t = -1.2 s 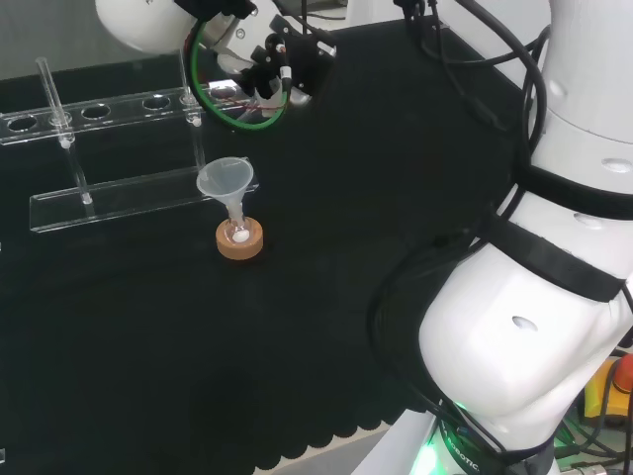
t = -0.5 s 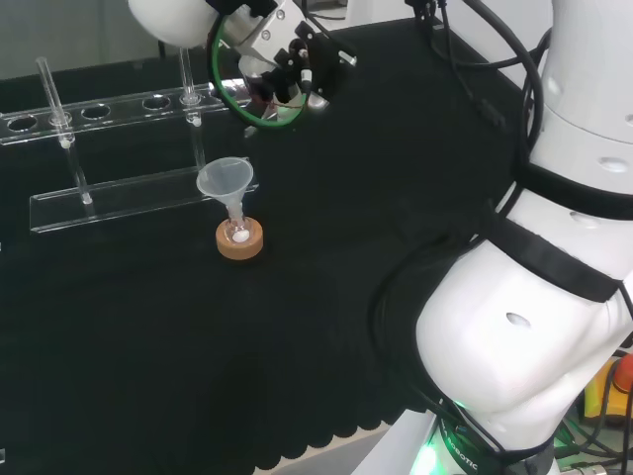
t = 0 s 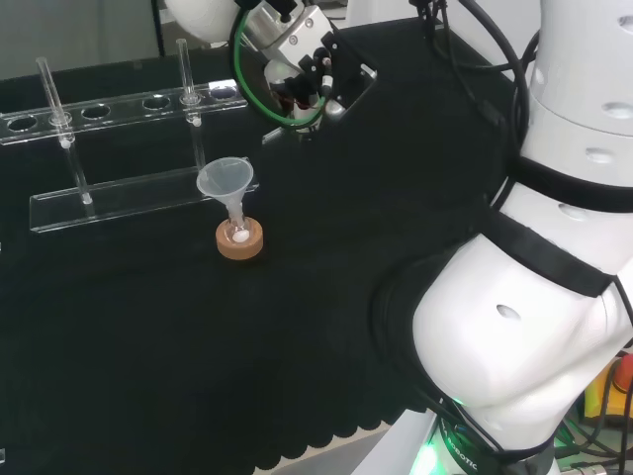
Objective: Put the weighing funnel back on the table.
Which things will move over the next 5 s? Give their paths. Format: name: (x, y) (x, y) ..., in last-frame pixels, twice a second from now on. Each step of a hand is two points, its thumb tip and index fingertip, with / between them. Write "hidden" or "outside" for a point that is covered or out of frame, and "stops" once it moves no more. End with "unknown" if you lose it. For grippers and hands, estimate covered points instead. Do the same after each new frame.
clear glass weighing funnel: (289, 129) (306, 145) (306, 160) (307, 174) (305, 186) (300, 195) (294, 200) (294, 202) (294, 207) stops
five-fingered robot hand: (304, 134)/(308, 117) (320, 152)/(323, 135) (320, 168)/(324, 150) (319, 183)/(324, 165) (317, 195)/(323, 177) (312, 204)/(318, 186) (306, 210)/(313, 191) (305, 212)/(312, 194) (306, 216)/(313, 198) stops

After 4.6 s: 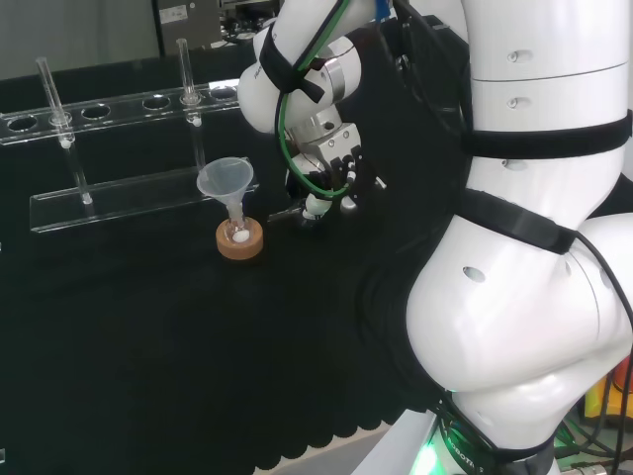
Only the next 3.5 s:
five-fingered robot hand: (310, 221)/(315, 202) (310, 219)/(318, 200) (311, 217)/(322, 197) (315, 206)/(327, 187) (319, 193)/(334, 173) (322, 176)/(341, 156) (324, 157)/(347, 140) (322, 148)/(349, 133)

